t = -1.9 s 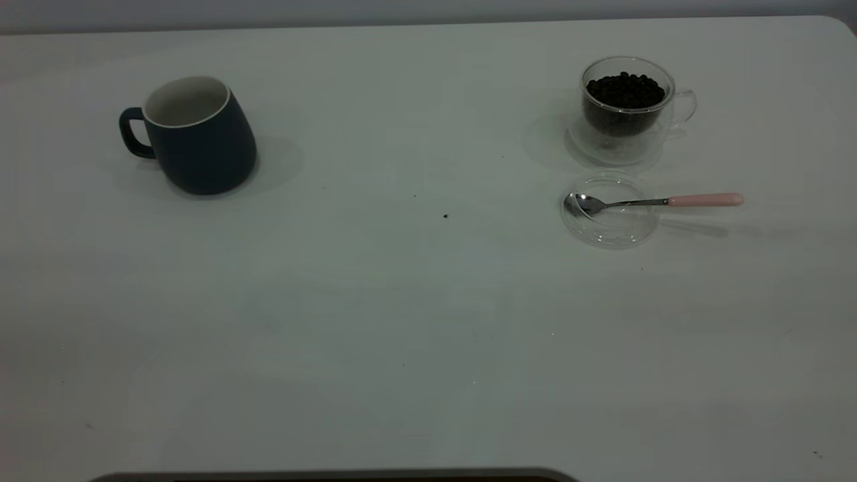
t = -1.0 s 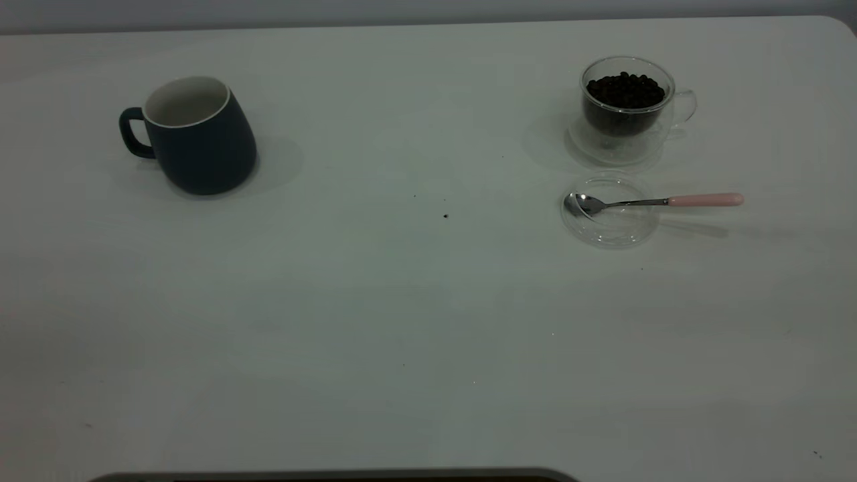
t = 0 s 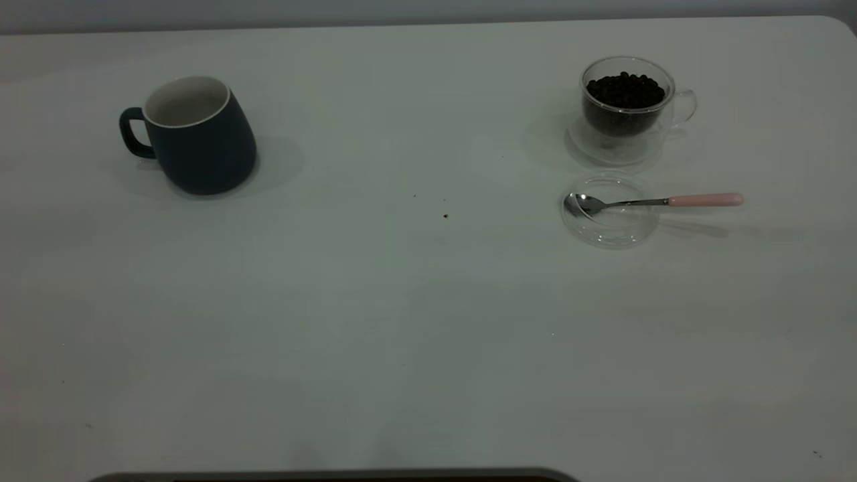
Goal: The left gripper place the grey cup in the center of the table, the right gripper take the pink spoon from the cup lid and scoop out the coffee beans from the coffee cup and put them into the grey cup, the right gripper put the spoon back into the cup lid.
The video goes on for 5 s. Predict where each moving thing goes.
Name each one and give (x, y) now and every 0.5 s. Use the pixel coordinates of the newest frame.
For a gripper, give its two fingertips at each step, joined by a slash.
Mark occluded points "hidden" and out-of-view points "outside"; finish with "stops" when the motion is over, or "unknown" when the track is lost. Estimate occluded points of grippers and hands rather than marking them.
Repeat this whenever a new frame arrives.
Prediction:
dark grey mug: (191, 135) (191, 135) (191, 135) (191, 135) (191, 135) (195, 134) (265, 133) (325, 137) (370, 142) (383, 146) (383, 146)
robot's left gripper: outside outside outside outside/(31, 109) (100, 100)/(111, 136) (142, 115)/(143, 154) (226, 117)/(223, 156) (312, 113)/(310, 154) (335, 116)/(332, 159) (321, 97)/(319, 138) outside

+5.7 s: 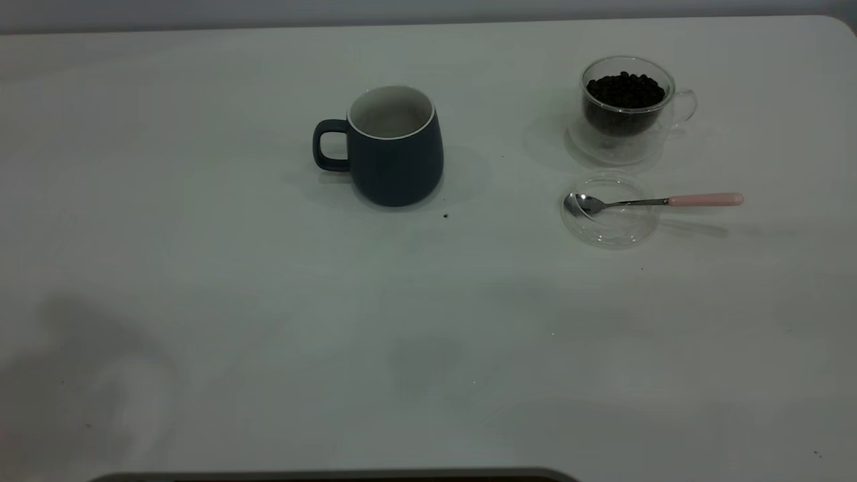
robot's right gripper: outside outside outside outside outside outside outside (780, 105)/(839, 124) (788, 136)/(823, 166) (744, 169)/(764, 209) (681, 183)/(699, 222)

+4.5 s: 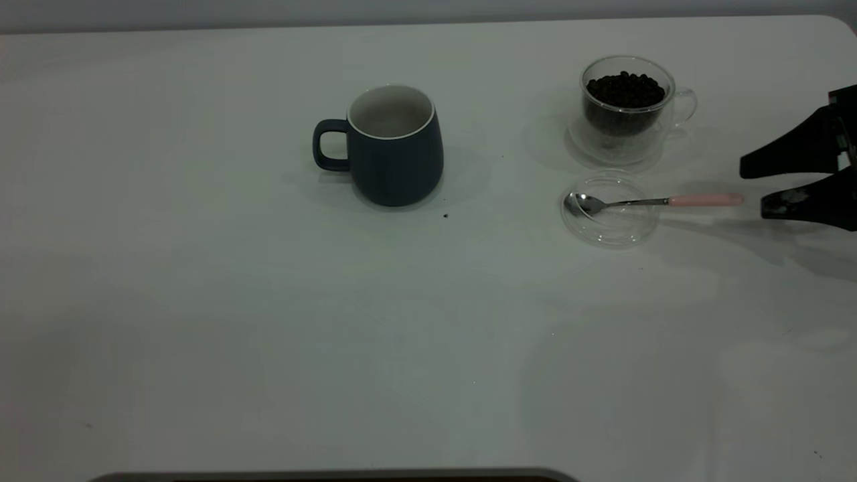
pink-handled spoon: (653, 204) (653, 204) (652, 202) (649, 200) (682, 124) (714, 35) (699, 55) (678, 95) (697, 86) (723, 72) (711, 74)
robot's right gripper: (745, 170)/(765, 209) (683, 184)/(702, 223) (676, 183)/(693, 219) (681, 200)/(684, 206) (718, 151)/(721, 155) outside (733, 75)/(738, 81) (707, 90)/(712, 96) (731, 80)/(734, 87) (757, 66)/(759, 75) (749, 69)/(750, 79)

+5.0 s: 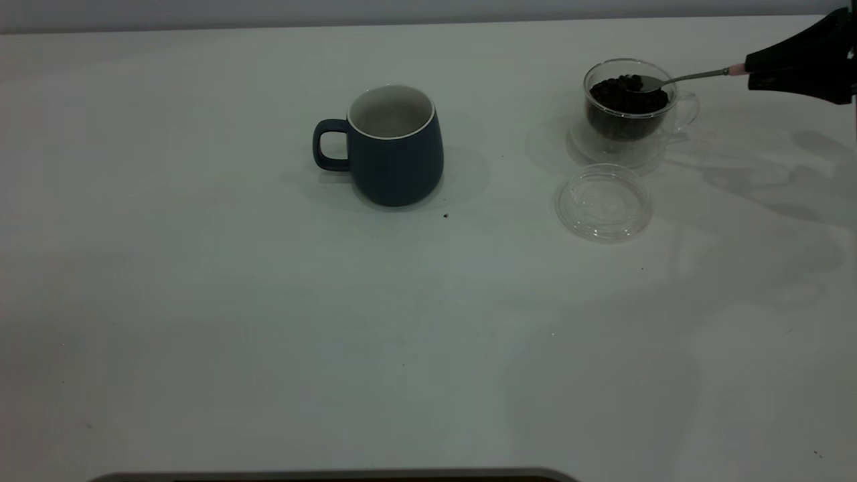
pink-handled spoon: (712, 75) (699, 57) (639, 45) (539, 59) (475, 81) (450, 70) (479, 20) (604, 113) (674, 174) (661, 186) (658, 190)
spoonful of coffee beans: (631, 83) (619, 63) (560, 52) (463, 70) (408, 98) hidden hidden hidden hidden hidden hidden
robot's right gripper: (751, 69)/(752, 78) (743, 66)/(743, 76) (685, 38)/(686, 47) (550, 50)/(552, 60) (506, 74)/(510, 82) (481, 55)/(486, 59) outside (730, 122)/(735, 127) (709, 181)/(714, 187) (694, 188)/(698, 194) (688, 195)/(693, 204)

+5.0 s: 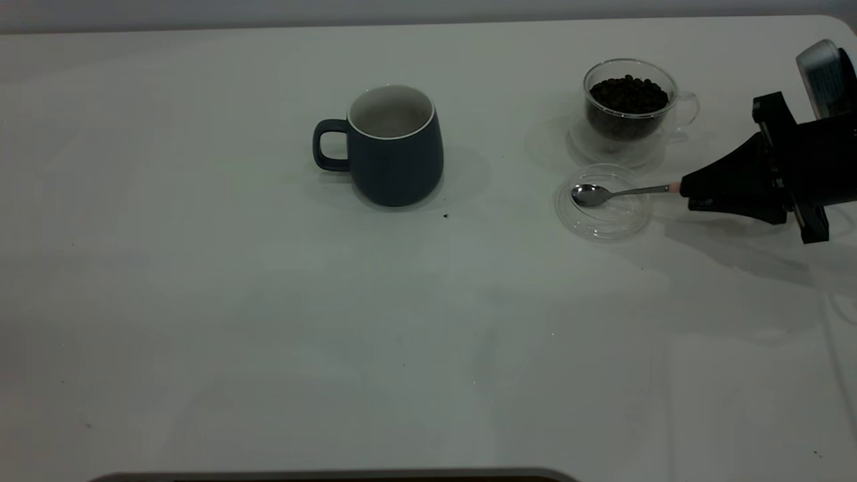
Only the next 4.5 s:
robot's right gripper: (688, 195)/(693, 205) (691, 208)/(705, 228) (679, 198)/(705, 231) (694, 167)/(725, 193) (836, 19)/outside outside outside outside outside outside

